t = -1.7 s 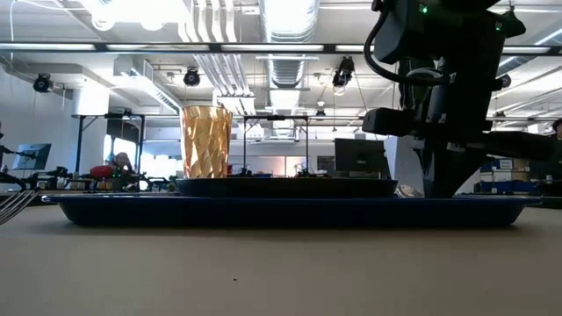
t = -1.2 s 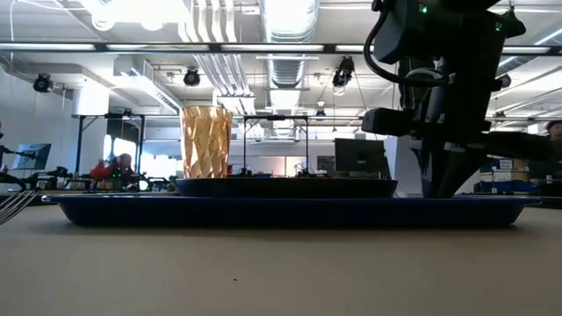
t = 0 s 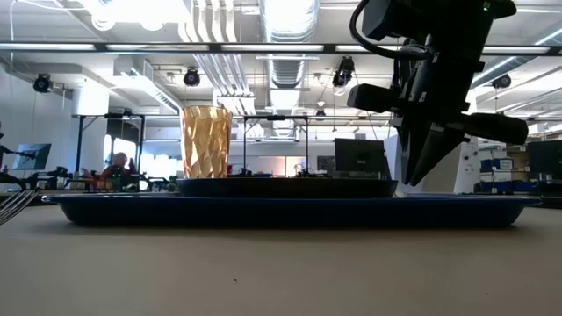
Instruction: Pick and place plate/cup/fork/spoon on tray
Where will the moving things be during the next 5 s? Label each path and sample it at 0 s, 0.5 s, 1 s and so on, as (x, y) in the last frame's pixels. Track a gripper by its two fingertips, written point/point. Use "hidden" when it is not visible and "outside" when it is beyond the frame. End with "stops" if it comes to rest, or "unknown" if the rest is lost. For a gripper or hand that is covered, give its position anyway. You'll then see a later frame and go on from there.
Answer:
blue tray: (292, 211) (273, 211) (261, 212) stops
black plate: (286, 189) (271, 189) (255, 189) (243, 189) stops
amber faceted cup: (205, 149) (198, 149) (193, 149) stops
metal spoon: (404, 196) hidden hidden (383, 196) stops
right gripper: (405, 184)/(414, 186) (387, 196)/(395, 198) (368, 203)/(375, 204) (355, 199)/(361, 201) (359, 191)/(364, 192) (367, 182)/(372, 183) outside outside outside outside outside

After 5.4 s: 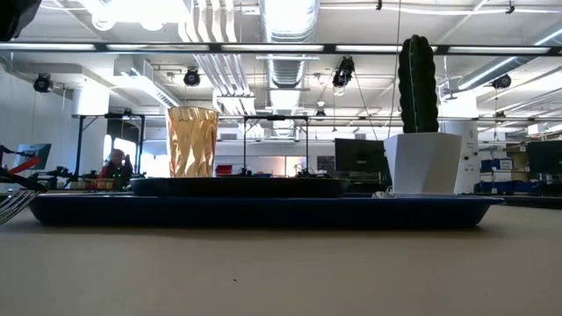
fork with orange handle: (12, 207) (12, 207) (12, 207) (12, 207) (12, 207) (12, 207) (38, 183) (103, 124) (179, 77) (301, 81) (373, 103)
left gripper: outside outside outside outside outside outside outside outside (196, 70)/(202, 65) (302, 71)/(308, 68) (369, 97)/(374, 92)

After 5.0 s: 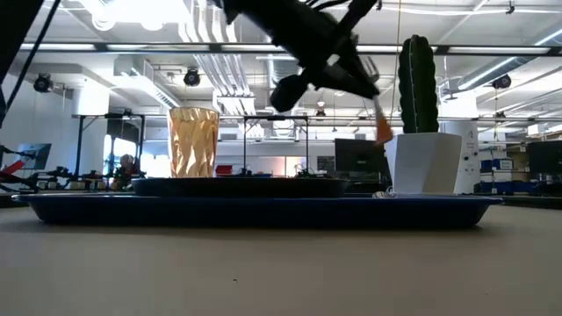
fork with orange handle: (378, 104) (372, 124) (368, 128) (370, 133) (370, 137) (369, 139) (369, 142) (369, 146) (370, 152) (371, 162) (372, 171)
left gripper: (373, 98)/(378, 94) (368, 121)/(375, 116) (364, 126)/(370, 121) (366, 129)/(372, 125) (366, 134)/(372, 129) (364, 135)/(371, 131) (363, 138)/(370, 133) (363, 141)/(370, 136) (363, 146)/(370, 142) (365, 158)/(372, 154) (366, 170)/(374, 166)

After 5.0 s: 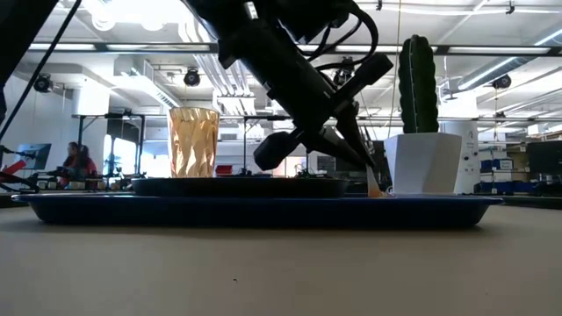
fork with orange handle: (372, 171) (368, 177) (361, 196) stops
left gripper: (366, 169)/(374, 166) (364, 172)/(373, 168) (366, 156)/(380, 147) (382, 72)/(393, 57) outside outside outside outside outside outside outside

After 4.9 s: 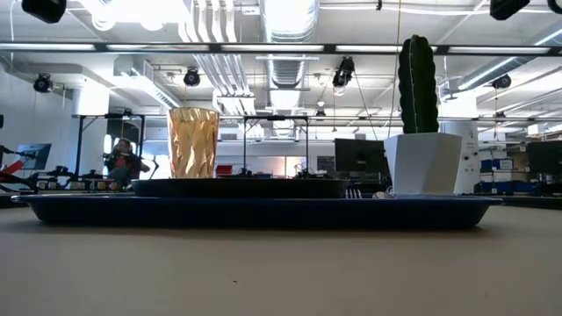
left gripper: outside outside (105, 23)/(90, 10) (125, 44)/(116, 32) (141, 68)/(137, 58) (144, 75)/(141, 66) (147, 77)/(144, 68) (153, 87)/(153, 81) stops
right gripper: outside outside outside (472, 0)/(474, 4) (459, 26)/(459, 32) (456, 49)/(454, 57) (463, 55)/(462, 62) (462, 47)/(461, 54) (456, 47)/(454, 56) (449, 48)/(447, 57) (448, 48)/(445, 56)

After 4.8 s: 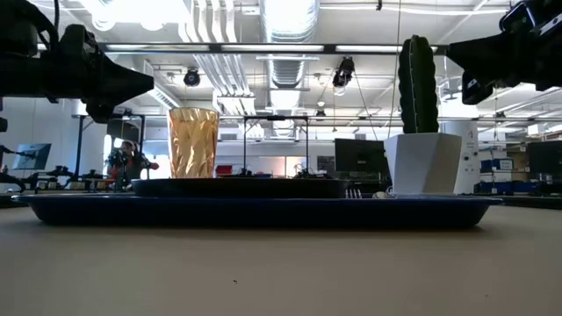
left gripper: (154, 85)/(153, 78) (155, 91)/(154, 84) (156, 98)/(154, 89) (156, 76)/(153, 66) outside outside outside outside outside outside outside
right gripper: (449, 46)/(446, 54) (447, 51)/(444, 60) (445, 57)/(442, 65) (448, 37)/(445, 45) outside outside outside (292, 32)/(298, 39) (281, 84)/(285, 88) (266, 140)/(270, 143) (259, 167)/(264, 171)

